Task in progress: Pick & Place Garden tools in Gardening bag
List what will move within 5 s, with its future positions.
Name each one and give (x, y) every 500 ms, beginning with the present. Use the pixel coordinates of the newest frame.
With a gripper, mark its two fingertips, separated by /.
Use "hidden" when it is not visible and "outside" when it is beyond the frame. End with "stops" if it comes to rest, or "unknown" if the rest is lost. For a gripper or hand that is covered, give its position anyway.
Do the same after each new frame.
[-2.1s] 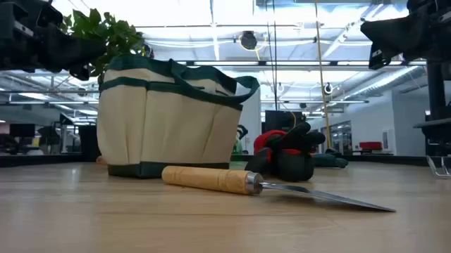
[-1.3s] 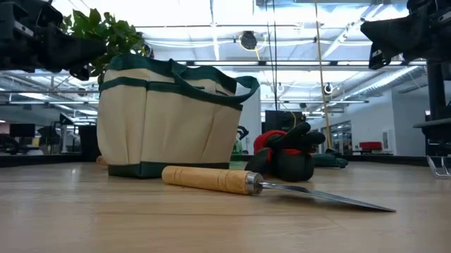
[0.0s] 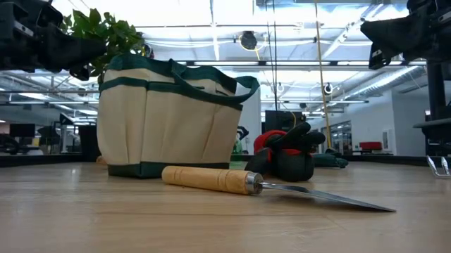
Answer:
robot's left gripper: (105, 49)/(103, 47) (105, 49)/(103, 47) (105, 44)/(103, 43) (108, 45)/(107, 44) (109, 46)/(107, 44) (109, 47)/(107, 45) (109, 53)/(107, 52) (109, 54)/(107, 53) (108, 57)/(107, 55) (108, 62)/(106, 61) (108, 62)/(106, 61)
robot's right gripper: (361, 45)/(361, 45) (361, 45)/(361, 45) (361, 43)/(361, 43) (354, 34)/(354, 34) (346, 47)/(346, 47) (343, 24)/(343, 24) (306, 36)/(306, 36) (278, 41)/(278, 44) (240, 57)/(246, 63) (223, 86)/(235, 93) (218, 107)/(231, 111)

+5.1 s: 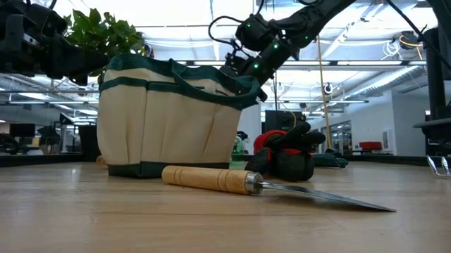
green spray bottle: (227, 143) (228, 142) (230, 141) (227, 106) (220, 20) (206, 22) (198, 40) (203, 65) (204, 89) (205, 94) hidden
robot's right gripper: (218, 109)/(231, 113) (218, 105)/(226, 108) (221, 107)/(223, 107) (224, 81)/(226, 82) outside outside (202, 7)/(203, 11) (200, 26)/(201, 29) (196, 52)/(198, 55) (199, 58)/(201, 61) (198, 56)/(202, 63)

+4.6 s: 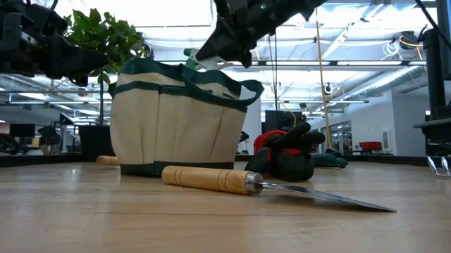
red and black gloves: (285, 153) (285, 153) (285, 153) (285, 153) (285, 153) (284, 154) (281, 155) (277, 157) (279, 155) (311, 112) (317, 43)
robot's left gripper: (107, 62)/(105, 61) (107, 62)/(105, 61) (107, 62)/(105, 61) (105, 61)/(103, 60) (103, 60)/(101, 58) (103, 59)/(101, 58) (103, 59)/(101, 58) (102, 59)/(100, 57) (102, 58)/(99, 57) (102, 41)/(100, 39) (99, 14)/(96, 11)
robot's right gripper: (199, 57)/(201, 61) (198, 56)/(202, 63) (202, 52)/(206, 61) (319, 62)/(304, 70) (310, 99)/(291, 96) (299, 131)/(280, 124) (280, 134)/(265, 124) (284, 171)/(271, 163) (315, 183)/(312, 182) (344, 137)/(342, 137) (323, 27)/(322, 30)

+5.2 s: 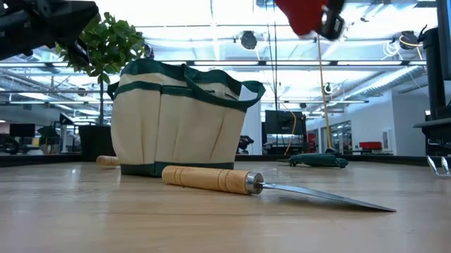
red and black gloves: (304, 0) hidden hidden hidden hidden hidden hidden (220, 0) (223, 0) (196, 0) (185, 7)
robot's left gripper: (97, 9)/(94, 6) (97, 1)/outside outside outside outside outside outside outside outside outside (176, 36)/(177, 32)

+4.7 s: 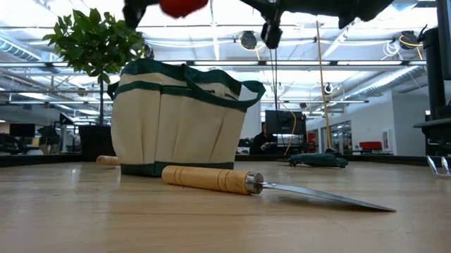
red and black gloves: (185, 0) (185, 12) (186, 23) (190, 32) (192, 60) hidden hidden hidden hidden hidden hidden
robot's left gripper: outside (174, 58)/(175, 55) (169, 72)/(171, 69) (166, 76)/(169, 69) (164, 62)/(169, 46) (162, 49)/(164, 31) (102, 53)/(106, 33) (82, 71)/(86, 60) (78, 99)/(82, 87) (81, 124)/(84, 113) (95, 131)/(100, 124)
robot's right gripper: outside outside outside outside outside outside (264, 21)/(263, 33) (292, 65)/(293, 73) (310, 91)/(312, 95) (320, 94)/(321, 97) (332, 54)/(332, 59)

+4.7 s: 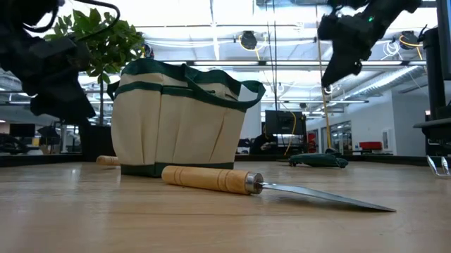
wooden-handled hand rake: (127, 160) (127, 160) (127, 160) (127, 160) (123, 162) (109, 162) (134, 107) (160, 53) (184, 10) (202, 9) (220, 7)
robot's left gripper: (90, 124)/(94, 114) (101, 136)/(106, 130) (110, 151)/(118, 146) (113, 162)/(123, 156) (106, 173)/(113, 171) (91, 173)/(94, 172) (73, 126)/(77, 125) (134, 50)/(138, 45) (193, 8)/(196, 2) (216, 5)/outside (219, 9)/(221, 2)
robot's right gripper: (323, 81)/(324, 85) (340, 51)/(340, 57) (340, 56)/(340, 63) (338, 52)/(338, 60) (337, 50)/(337, 57) (336, 47)/(336, 55) (335, 44)/(335, 52) (324, 13)/(323, 21) outside outside (246, 5)/outside

